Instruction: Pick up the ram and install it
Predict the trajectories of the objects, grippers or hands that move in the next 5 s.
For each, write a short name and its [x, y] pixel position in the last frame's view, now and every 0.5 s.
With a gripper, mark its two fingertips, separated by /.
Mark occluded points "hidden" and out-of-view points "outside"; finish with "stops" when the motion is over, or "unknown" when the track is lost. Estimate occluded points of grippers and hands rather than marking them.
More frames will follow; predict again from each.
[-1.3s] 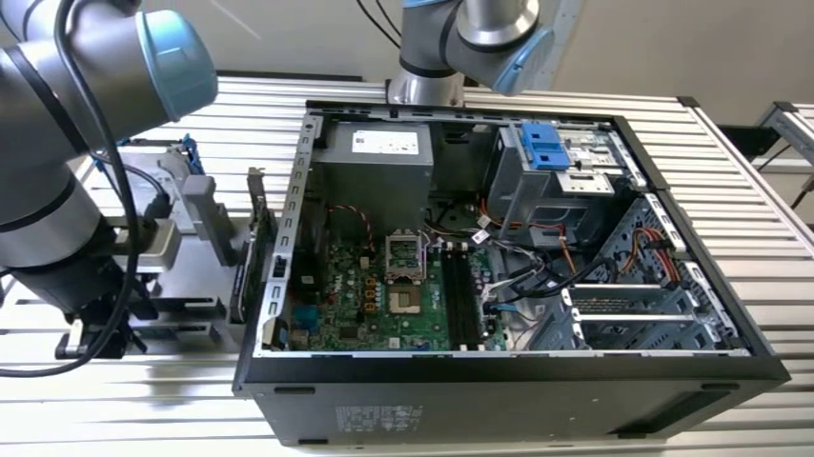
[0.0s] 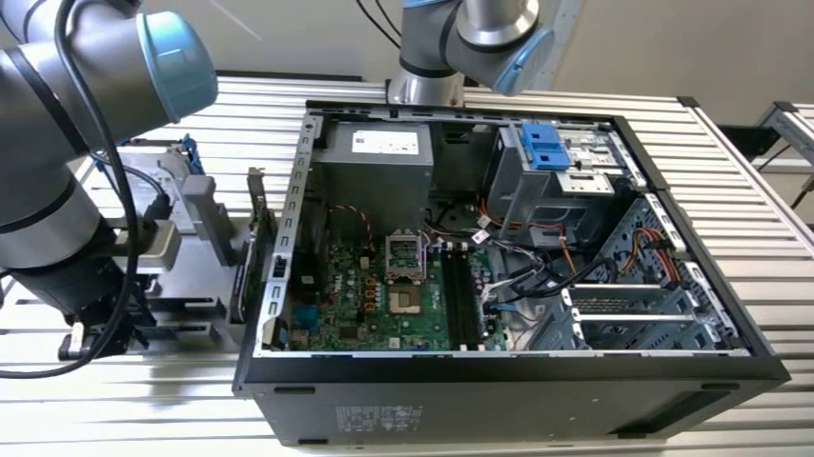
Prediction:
gripper: [126, 371]/[152, 299] [126, 371]/[152, 299] [126, 371]/[151, 300] [126, 371]/[151, 300] [125, 372]/[151, 300] [125, 372]/[151, 301] [144, 340]/[144, 340] stops

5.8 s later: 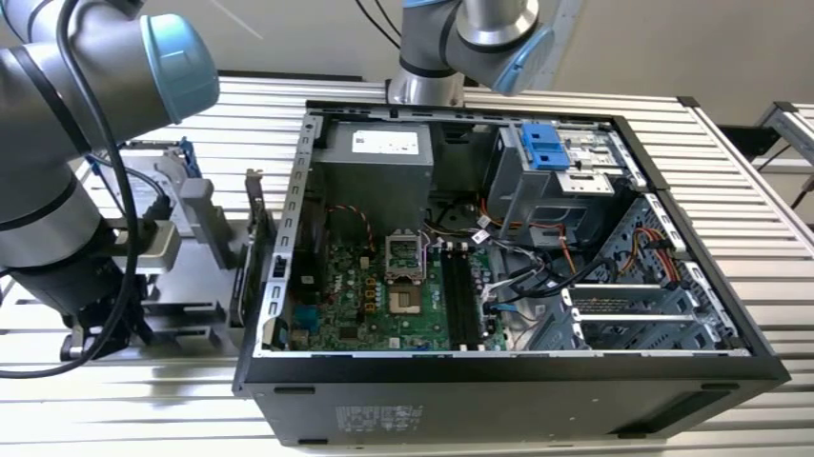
RAM stick: [139, 334] [138, 334] [137, 333] [136, 333] [135, 333] [133, 331] [131, 330] [129, 328] [128, 327] stops
gripper: [143, 342]/[143, 342] [143, 342]/[143, 342] [142, 341]/[142, 341] [140, 339]/[140, 339] [138, 337]/[138, 337] [136, 335]/[136, 335] [134, 333]/[134, 333] [132, 331]/[132, 331] [130, 329]/[130, 329] stops

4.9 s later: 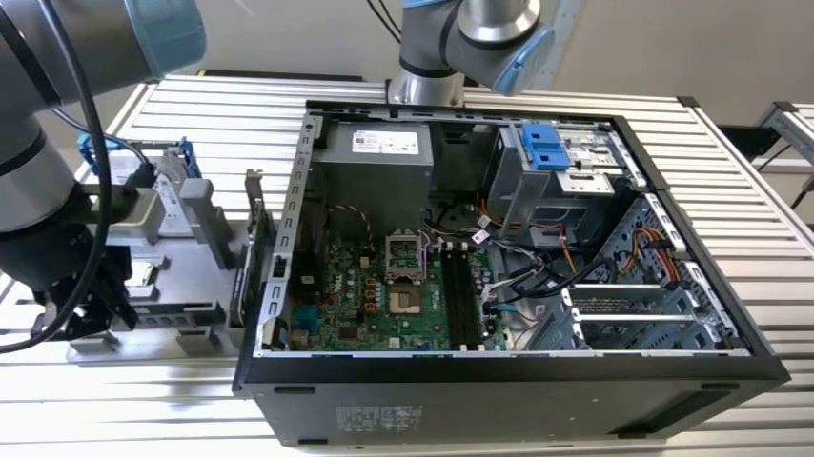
RAM stick: [125, 322] [122, 320] [121, 319] [118, 316] [117, 314] [115, 312] [113, 310] [111, 307] [109, 305] [107, 302] [105, 299]
gripper: [127, 326]/[127, 326] [125, 324]/[125, 324] [124, 322]/[124, 322] [121, 319]/[121, 319] [119, 317]/[119, 317] [117, 315]/[117, 315] [115, 313]/[115, 313] [113, 311]/[113, 311] [111, 308]/[111, 308] [109, 306]/[109, 306] [106, 304]/[106, 304]

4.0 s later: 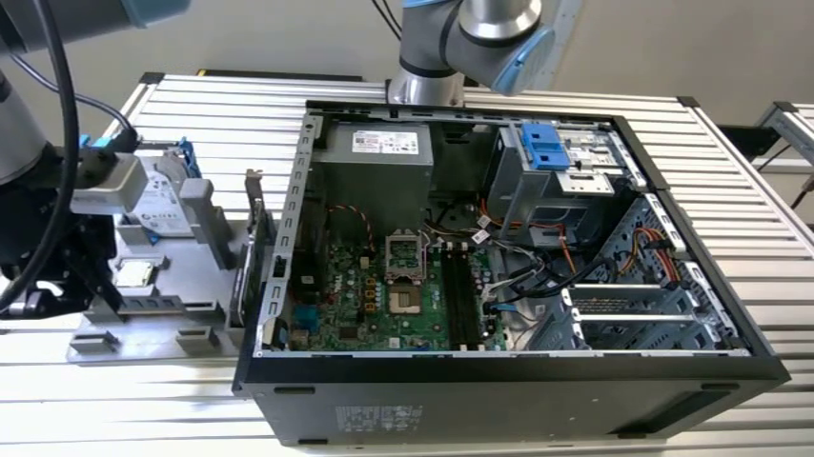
RAM stick: [109, 305] [107, 302] [105, 299] [103, 297] [101, 294] [99, 292] [97, 289] [94, 286] [92, 283] [89, 280] [87, 277]
gripper: [111, 308]/[111, 308] [109, 306]/[109, 306] [106, 304]/[106, 304] [104, 301]/[104, 301] [102, 299]/[102, 299] [99, 296]/[99, 296] [97, 293]/[97, 293] [94, 291]/[94, 291] [91, 288]/[91, 288] [89, 285]/[89, 285] [86, 283]/[86, 283]

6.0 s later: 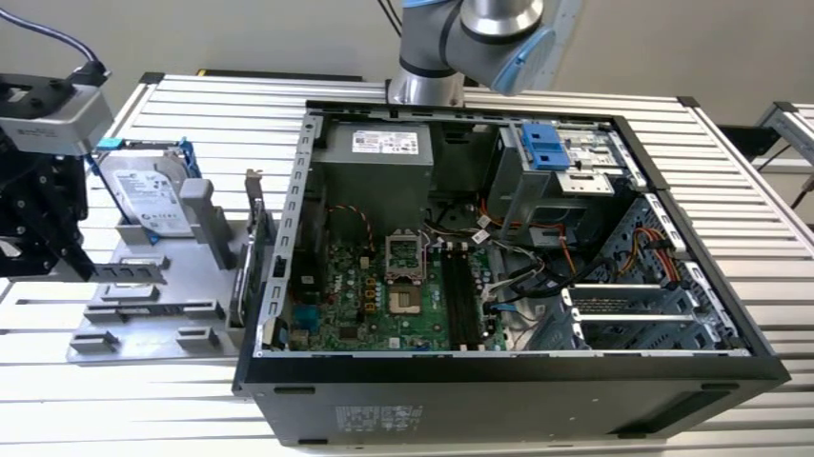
RAM stick: [83, 272] [80, 268] [78, 265] [75, 262] [73, 259] [70, 256] [67, 253] [65, 249] [62, 246] [59, 243] [56, 239]
gripper: [81, 277]/[81, 277] [78, 274]/[78, 274] [75, 271]/[75, 271] [72, 267]/[72, 267] [69, 264]/[69, 264] [66, 261]/[66, 261] [63, 258]/[63, 258] [60, 255]/[60, 255] [57, 252]/[57, 252] [53, 247]/[53, 247] [49, 243]/[49, 243]

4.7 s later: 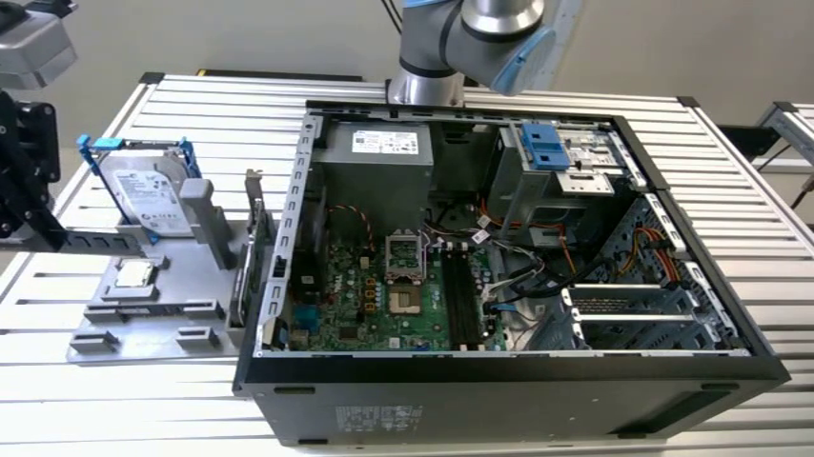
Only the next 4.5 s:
RAM stick: [57, 241] [54, 238] [52, 234] [48, 230] [46, 227] [45, 226] [47, 226] [56, 226] [70, 226] [83, 226]
gripper: [52, 246]/[52, 246] [48, 242]/[48, 242] [44, 238]/[44, 238] [41, 234]/[41, 234] [38, 231]/[38, 231] [37, 230]/[37, 230] [38, 230]/[38, 230] [48, 230]/[48, 230] [62, 230]/[62, 230] [76, 230]/[76, 230]

